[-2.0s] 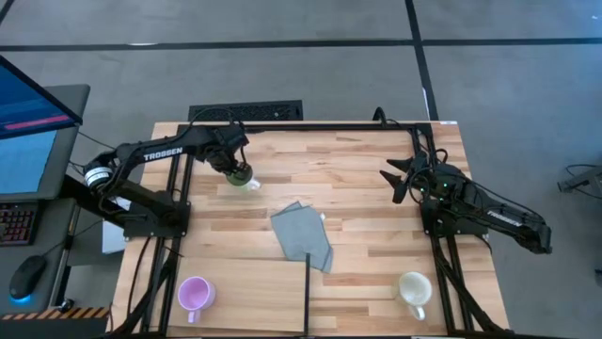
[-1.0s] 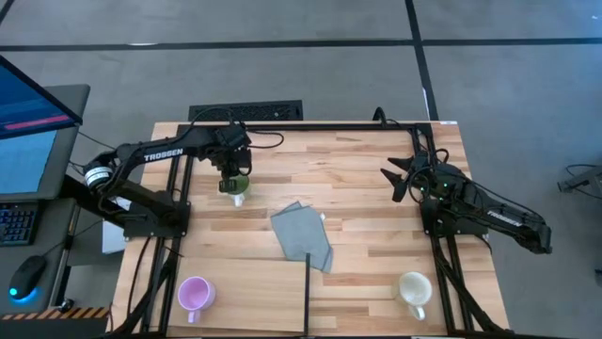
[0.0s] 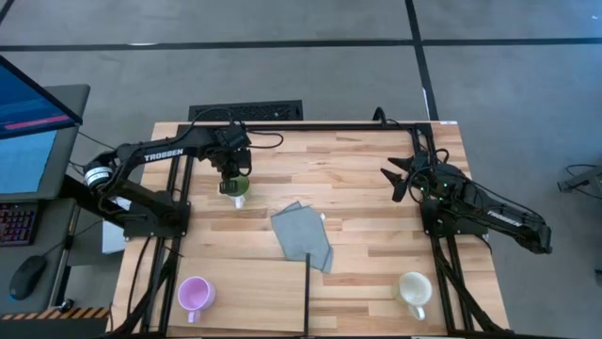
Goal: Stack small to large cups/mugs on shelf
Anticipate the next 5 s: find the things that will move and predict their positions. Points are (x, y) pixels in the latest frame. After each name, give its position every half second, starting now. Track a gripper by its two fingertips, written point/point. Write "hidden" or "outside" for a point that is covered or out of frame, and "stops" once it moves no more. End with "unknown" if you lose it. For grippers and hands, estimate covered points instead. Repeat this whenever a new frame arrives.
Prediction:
green and white mug: (237, 186) (237, 190) (238, 195) (238, 202) (238, 224) (240, 250) (243, 277) (242, 290) (240, 292) (241, 294) (242, 297)
robot's left gripper: (239, 175)/(239, 175) (239, 175)/(239, 175) (239, 173)/(239, 173) (238, 183)/(238, 183) (239, 203)/(239, 203) (237, 230)/(237, 230) (247, 259)/(247, 259) (244, 272)/(244, 272) (243, 272)/(243, 272) (244, 275)/(244, 275) (244, 277)/(244, 277)

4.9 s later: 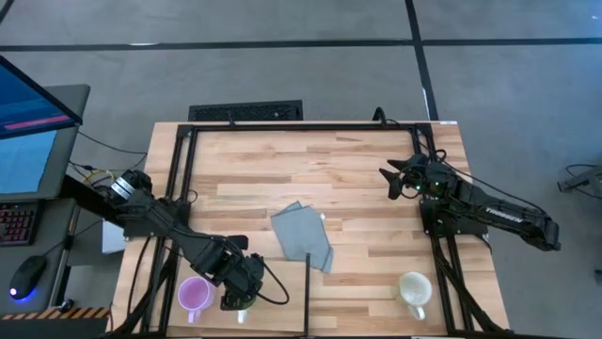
robot's left gripper: (245, 277)/(245, 277) (245, 275)/(245, 278) (245, 275)/(245, 278) (244, 275)/(244, 279) (244, 275)/(244, 279) (241, 279)/(241, 283) (240, 275)/(240, 285) (240, 275)/(240, 285) (239, 276)/(239, 286) (241, 277)/(240, 287) (249, 246)/(249, 257)

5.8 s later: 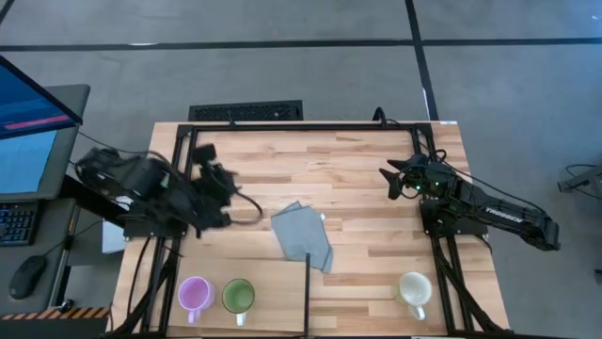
robot's left gripper: (238, 174)/(240, 185) (212, 137)/(217, 148) (197, 139)/(203, 147) (210, 155)/(215, 163) (214, 162)/(219, 171) (219, 168)/(223, 176) (218, 160)/(223, 168) stops
robot's right gripper: (379, 169)/(388, 161) (379, 169)/(388, 161) (379, 170)/(388, 161) (379, 170)/(388, 161) (379, 170)/(388, 161) (379, 170)/(388, 161) (379, 170)/(387, 162) (390, 166)/(395, 154) (403, 162)/(409, 149) (403, 178)/(405, 163) (412, 213)/(406, 197)

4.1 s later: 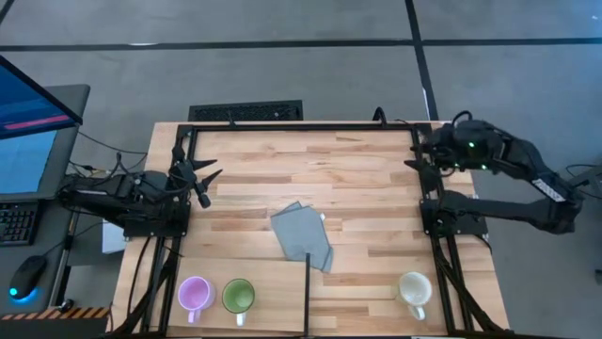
robot's right gripper: (403, 163)/(410, 149) (405, 185)/(406, 169) (413, 220)/(407, 204) (417, 254)/(415, 237) (424, 285)/(428, 271) (420, 294)/(433, 287) (422, 299)/(437, 294) (422, 300)/(438, 295) (426, 293)/(442, 288) (420, 297)/(437, 292) (419, 296)/(435, 291)

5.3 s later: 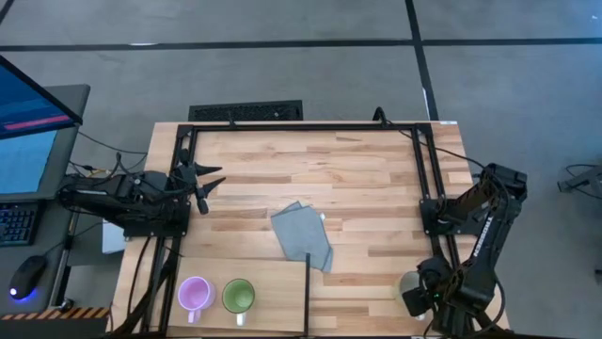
white mug: (414, 293) (414, 293) (415, 295) (415, 295) (415, 296) (416, 300) (417, 300) (411, 293) (402, 282) (393, 265) (379, 241)
robot's right gripper: (419, 297)/(434, 291) (418, 298)/(434, 291) (417, 302)/(433, 296) (418, 302)/(433, 294) (420, 300)/(431, 295) (425, 294)/(428, 292) (426, 292)/(427, 291) (419, 283)/(420, 282) (410, 272)/(411, 271) (401, 257)/(402, 256) (385, 232)/(386, 231)

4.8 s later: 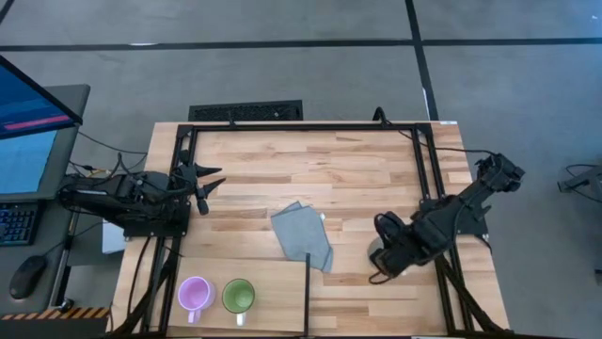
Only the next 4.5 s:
white mug: (386, 253) (368, 223) (350, 198) (332, 181) (307, 179) (285, 180) (290, 186) stops
robot's right gripper: (392, 244)/(393, 243) (375, 215)/(376, 213) (357, 183)/(358, 182) (338, 172)/(338, 171) (306, 168)/(306, 167) (289, 171)/(289, 169) (293, 179)/(294, 178) (296, 175)/(297, 174) stops

